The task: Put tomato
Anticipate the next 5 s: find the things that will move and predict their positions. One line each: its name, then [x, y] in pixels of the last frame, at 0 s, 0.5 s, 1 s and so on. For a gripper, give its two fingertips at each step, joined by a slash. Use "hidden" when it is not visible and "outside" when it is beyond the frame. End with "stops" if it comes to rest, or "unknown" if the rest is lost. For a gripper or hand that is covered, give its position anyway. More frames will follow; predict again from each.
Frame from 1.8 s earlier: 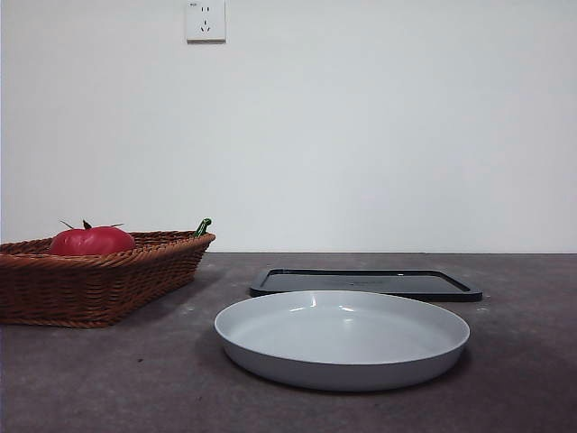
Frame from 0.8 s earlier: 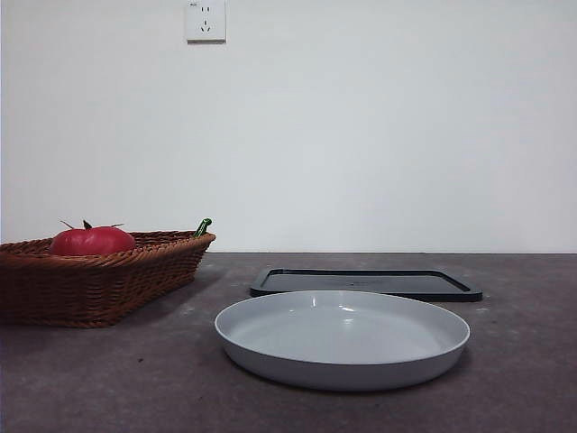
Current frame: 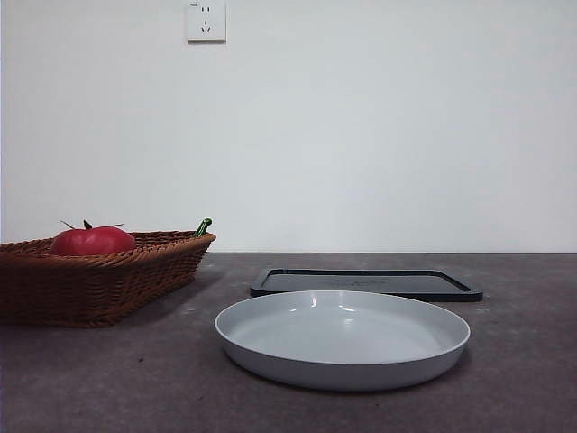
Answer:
red tomato: [92, 263] [92, 263] [92, 263] [92, 263] [92, 263] [91, 264] [95, 264] [101, 237] [182, 133] [291, 156] [318, 243]
left gripper: outside [0, 40]/[4, 12] [23, 120]/[68, 98] [44, 189]/[112, 173] [56, 227]/[123, 218] [57, 246]/[127, 241] [67, 253]/[132, 249] [71, 223]/[137, 219] [148, 130]/[214, 115] [256, 155]/[325, 137] [284, 232]/[354, 232]

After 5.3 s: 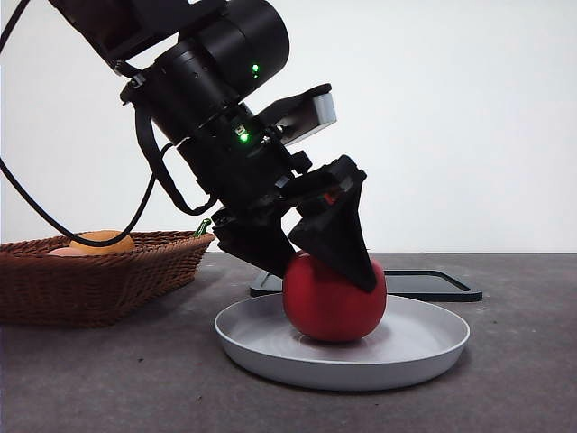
red tomato: [334, 297] [330, 298] [327, 297] [324, 295] [327, 296] [325, 296] [325, 296] [325, 296] [325, 296] [324, 198] [342, 199]
left gripper: [302, 279]/[371, 290] [297, 274]/[377, 283] [250, 149]/[314, 120] [114, 51]/[179, 8] outside [0, 77]/[4, 46] [0, 77]/[5, 46] stops
right gripper: outside outside outside outside [563, 45]/[575, 85] [487, 81]/[533, 119] [317, 167]/[372, 197] [282, 256]/[352, 257] [284, 292]/[354, 283] [289, 197]/[353, 194] [312, 199]/[366, 197]

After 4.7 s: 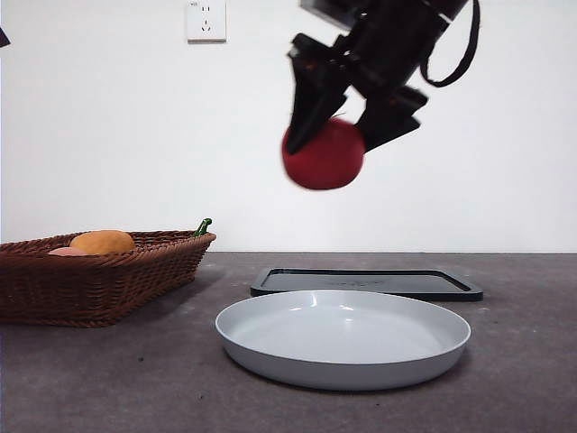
red tomato: [324, 153] [349, 219] [358, 254] stops
left gripper: [0, 76]/[9, 43] [0, 76]/[9, 43] [0, 76]/[9, 43] [0, 76]/[6, 45] [0, 77]/[5, 45] [0, 77]/[5, 45] [0, 77]/[5, 45] [0, 76]/[6, 44] [0, 59]/[12, 26] [0, 37]/[20, 3] [0, 34]/[22, 0]
right gripper: [289, 152]/[353, 153] [322, 220]/[372, 215] [332, 254]/[381, 250] [331, 256]/[385, 253] [336, 210]/[392, 213] [396, 58]/[450, 67] outside outside outside outside outside

